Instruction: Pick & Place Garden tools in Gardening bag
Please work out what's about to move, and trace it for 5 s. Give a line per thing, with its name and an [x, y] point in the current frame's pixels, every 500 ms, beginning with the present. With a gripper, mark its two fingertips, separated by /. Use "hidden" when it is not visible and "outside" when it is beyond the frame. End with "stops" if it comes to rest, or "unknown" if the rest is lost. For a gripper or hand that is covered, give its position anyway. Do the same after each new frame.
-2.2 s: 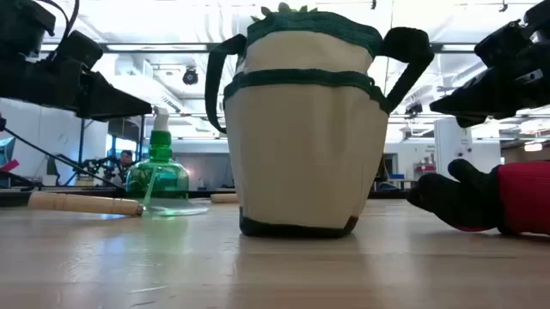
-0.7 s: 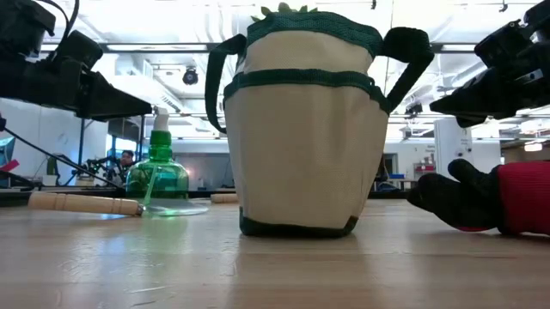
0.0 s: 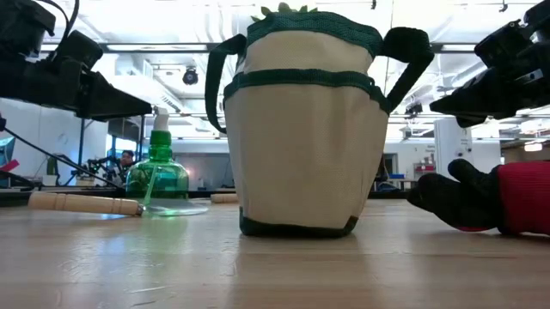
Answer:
robot's left gripper: [150, 121]/[147, 121] [150, 121]/[147, 121] [150, 121]/[147, 121] [151, 118]/[149, 118] [152, 113]/[151, 109] [156, 44]/[155, 32] [136, 127]/[140, 123] [140, 142]/[143, 142] [144, 145]/[147, 148] [151, 132]/[153, 136] [151, 134]/[153, 138]
robot's right gripper: [431, 108]/[431, 108] [431, 108]/[431, 108] [430, 101]/[430, 101] [425, 64]/[425, 64] [414, 5]/[414, 5] [384, 19]/[384, 19] [395, 41]/[395, 41] [396, 41]/[396, 41] [395, 42]/[395, 42] [394, 42]/[394, 42] [392, 38]/[392, 38]

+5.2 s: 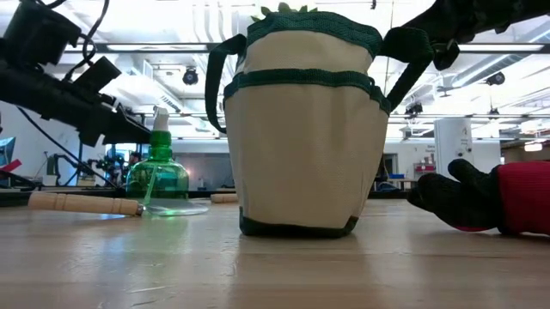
green spray bottle: [158, 165] [153, 154] [148, 144] [150, 124] [180, 68] [236, 42] [289, 24] [298, 20] [296, 52] hidden hidden
robot's left gripper: [154, 132]/[155, 137] [155, 136]/[157, 141] [156, 140]/[157, 141] [166, 119]/[167, 119] [196, 63]/[196, 63] [259, 46]/[259, 46] [287, 50]/[288, 50] [287, 45]/[287, 44] [291, 64]/[292, 64] [292, 87]/[292, 87] [295, 92]/[295, 92]
robot's right gripper: [392, 37]/[392, 37] [391, 36]/[391, 36] [391, 36]/[391, 36] [391, 36]/[391, 36] [385, 44]/[385, 44] [385, 42]/[385, 42] [388, 44]/[388, 44] stops

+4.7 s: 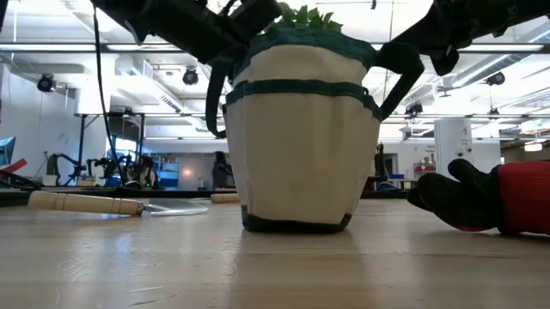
beige and green gardening bag: [302, 129] [302, 129] [303, 130] [302, 130] [301, 131] [293, 132] [290, 133] [286, 134] stops
robot's left gripper: [291, 89]/[291, 89] [292, 95]/[292, 95] [287, 105]/[287, 105] [289, 109]/[289, 109] [288, 107]/[293, 111] [280, 99]/[282, 107] [275, 91]/[275, 97] [267, 101]/[266, 105] [267, 96]/[266, 99] [263, 85]/[263, 88] [228, 89]/[228, 88]

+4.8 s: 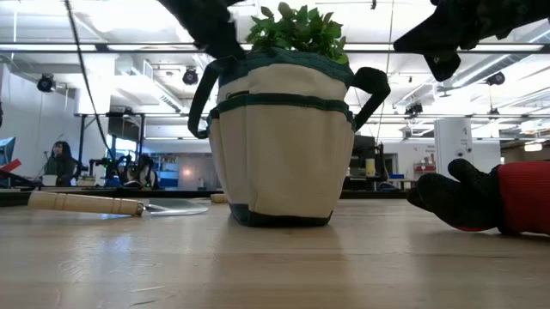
beige and green gardening bag: [284, 136] [284, 136] [284, 136] [285, 135] [286, 134] [288, 134] [289, 133] [291, 132] stops
robot's left gripper: [251, 72]/[252, 72] [216, 114]/[217, 113] [204, 140]/[204, 139] [214, 129]/[214, 127] [214, 127]/[212, 124] [215, 125]/[214, 122] [218, 122]/[217, 119] [220, 120]/[219, 117] [225, 114]/[223, 110] [225, 114]/[223, 110] [221, 115]/[219, 112]
robot's right gripper: [394, 47]/[394, 48] [374, 50]/[374, 50] [337, 78]/[337, 78] [340, 90]/[340, 90] [342, 87]/[342, 87] [337, 96]/[337, 97] [337, 98]/[337, 98] [335, 95]/[335, 95] [317, 108]/[317, 108] [287, 53]/[287, 53] [305, 43]/[305, 43]

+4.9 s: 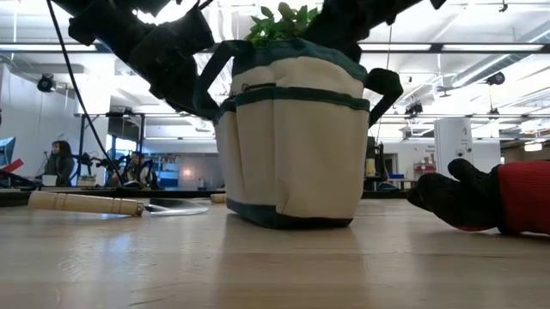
red and black gardening glove: [488, 197] [488, 197] [488, 197] [488, 197] [488, 197] [488, 197] [488, 197] [488, 197] [488, 197] [488, 197] [485, 172]
robot's left gripper: [221, 118]/[219, 115] [214, 89]/[213, 86] [209, 80]/[208, 77] [207, 79]/[206, 76] [207, 79]/[206, 76] [207, 79]/[206, 76] [201, 81]/[199, 79] [199, 79]/[198, 77] [198, 81]/[196, 79] [194, 86]/[192, 84] [193, 87]/[191, 86]
robot's right gripper: [295, 48]/[295, 48] [334, 24]/[334, 24] [337, 22]/[337, 22] [323, 71]/[323, 71] [313, 96]/[313, 96] [294, 79]/[294, 79] [321, 32]/[321, 32] [445, 15]/[445, 15] [502, 71]/[493, 82] [482, 145]/[467, 145] [468, 180]/[457, 176]

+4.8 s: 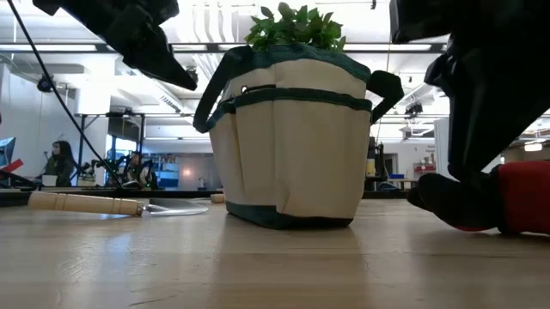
red and black gardening glove: [488, 197] [482, 133] [475, 69] [468, 5] [421, 0] hidden [318, 1] [299, 8] [283, 19] [282, 43] [281, 65]
robot's right gripper: [469, 167]/[456, 165] [465, 170]/[465, 170] [483, 24]/[483, 24] outside outside outside outside outside outside [293, 18]/[293, 18] [298, 29]/[298, 29]

